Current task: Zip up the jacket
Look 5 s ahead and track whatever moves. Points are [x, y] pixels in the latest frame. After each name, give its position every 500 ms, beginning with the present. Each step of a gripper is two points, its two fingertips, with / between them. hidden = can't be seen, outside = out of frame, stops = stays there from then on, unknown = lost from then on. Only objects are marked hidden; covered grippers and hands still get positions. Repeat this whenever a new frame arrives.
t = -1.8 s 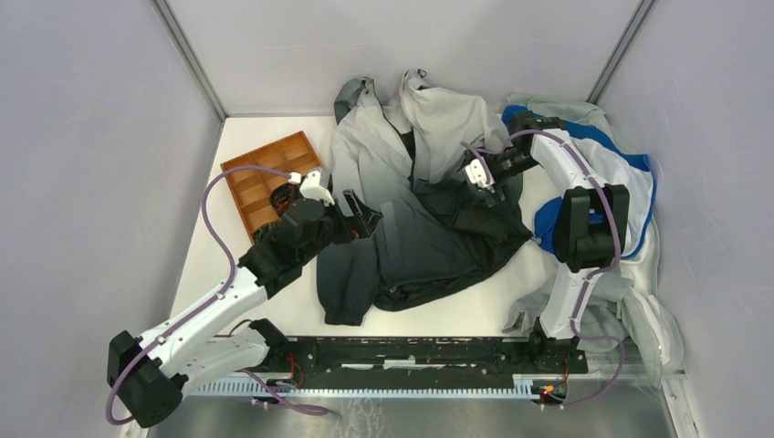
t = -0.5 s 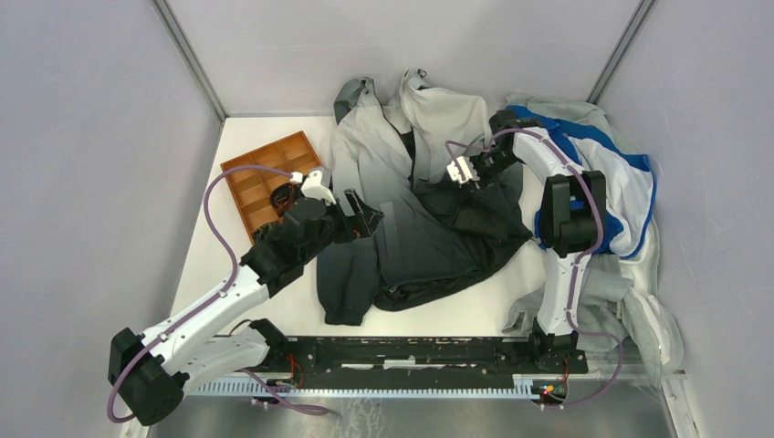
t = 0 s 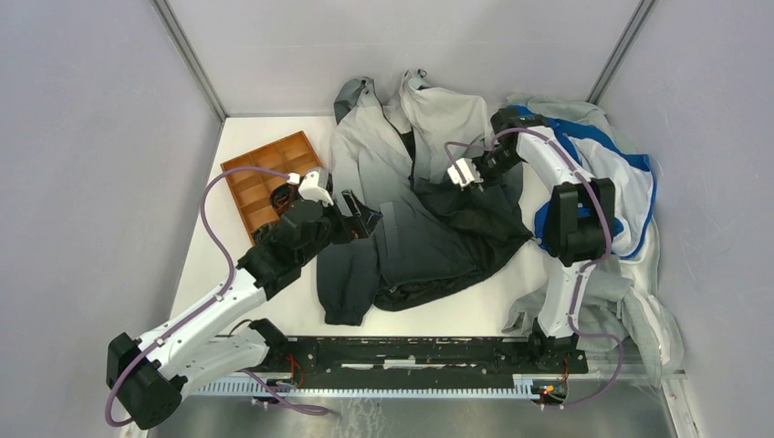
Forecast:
robot's left gripper: [351, 218]/[379, 212] [351, 218]/[378, 213] [350, 218]/[377, 212] [372, 217]/[394, 208] [393, 208]/[411, 193] [401, 203]/[420, 188] [404, 203]/[423, 189] [405, 204]/[423, 190] [406, 204]/[424, 191] [411, 200]/[427, 189] [419, 197]/[424, 195]
robot's right gripper: [470, 188]/[470, 188] [457, 289]/[443, 271] [435, 240]/[428, 218] [440, 191]/[449, 175] [454, 179]/[466, 164] [465, 187]/[477, 173] stops

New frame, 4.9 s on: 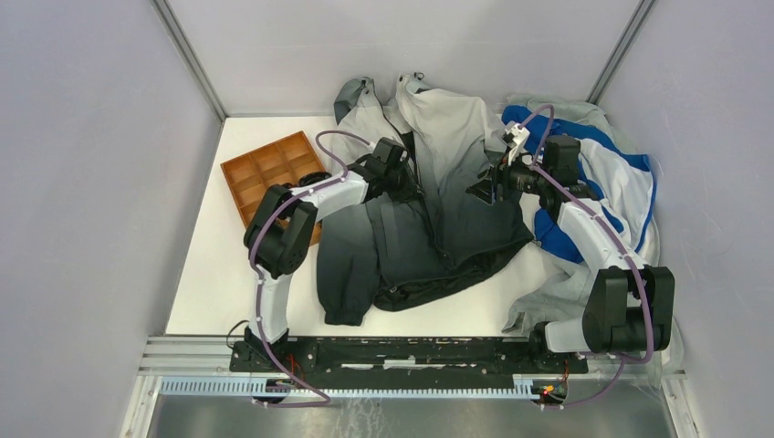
robot's left gripper: [419, 197]/[424, 194] [420, 198]/[420, 198] [421, 206]/[421, 206] [426, 204]/[426, 204] [426, 205]/[426, 205] [406, 195]/[420, 192] [395, 183]/[412, 188] [368, 167]/[394, 171] [393, 202]/[410, 207] [407, 204]/[424, 212] [409, 204]/[426, 215]
robot's right gripper: [466, 189]/[479, 176] [461, 173]/[472, 161] [425, 174]/[441, 166] [420, 179]/[434, 176] [422, 178]/[422, 178] [420, 170]/[420, 170] [418, 169]/[418, 169] [418, 173]/[418, 173] [422, 182]/[422, 182] stops

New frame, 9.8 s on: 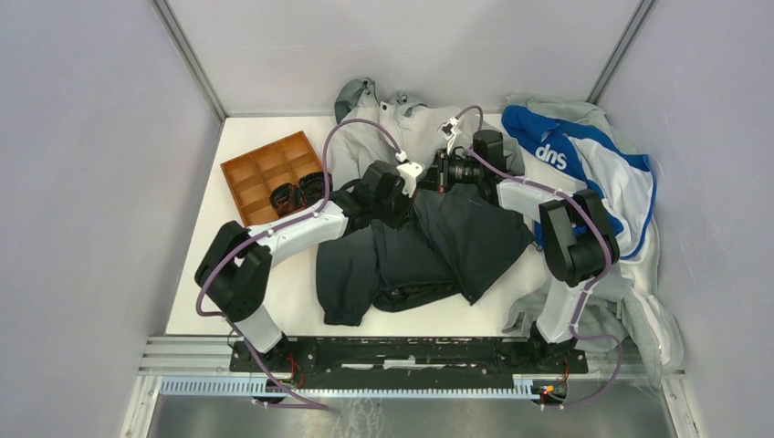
robot's left gripper: [411, 219]/[411, 219] [414, 222]/[414, 222] [408, 239]/[408, 239] [398, 236]/[403, 239] [392, 211]/[410, 211] [402, 211]/[418, 209] [403, 216]/[419, 214] [407, 214]/[422, 211] [412, 207]/[418, 206] [415, 203]/[415, 203] [424, 172]/[424, 172]
robot's right gripper: [412, 185]/[412, 185] [412, 180]/[412, 180] [411, 178]/[411, 178] [412, 184]/[412, 184] [412, 186]/[413, 186] [412, 186]/[413, 186] [412, 186]/[413, 186] [412, 186]/[413, 186] [412, 187]/[413, 187] [433, 164]/[438, 151] [444, 225]/[439, 206]

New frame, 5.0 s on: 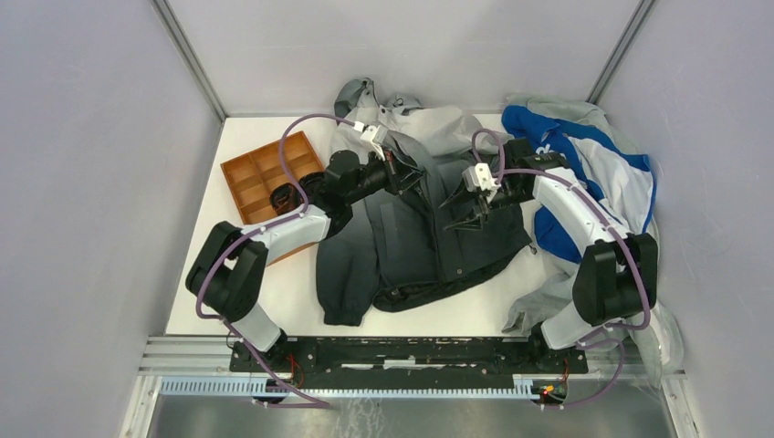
robot's right gripper: [444, 227]/[439, 209] [443, 216]/[440, 199] [431, 218]/[432, 209] [421, 206]/[424, 196] [426, 205]/[428, 191] [426, 201]/[428, 188] [425, 200]/[425, 193] [423, 201]/[425, 192] [421, 198]/[424, 189] [422, 193]/[423, 186] [421, 190]/[422, 188]

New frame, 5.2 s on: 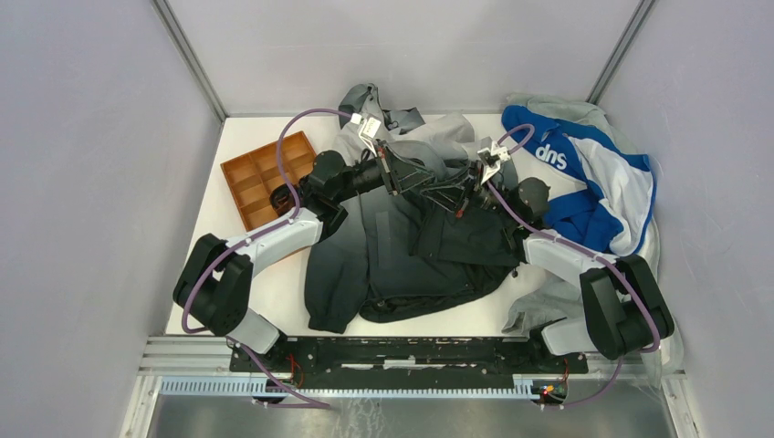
robot's left gripper: [435, 172]/[435, 172] [435, 172]/[435, 172] [435, 172]/[435, 172] [435, 173]/[435, 173] [435, 170]/[435, 170] [438, 161]/[438, 161] [435, 140]/[435, 140] [432, 131]/[432, 131] [432, 127]/[432, 127] [436, 136]/[436, 136] [434, 151]/[434, 151]
robot's right gripper: [421, 189]/[421, 189] [418, 202]/[422, 189] [419, 195]/[421, 186] [420, 189]/[420, 189] [421, 205]/[421, 205] [425, 235]/[425, 235] [433, 257]/[433, 257] [442, 258]/[442, 258] [442, 264]/[446, 259] [456, 238]/[463, 213] [464, 219]/[480, 187]

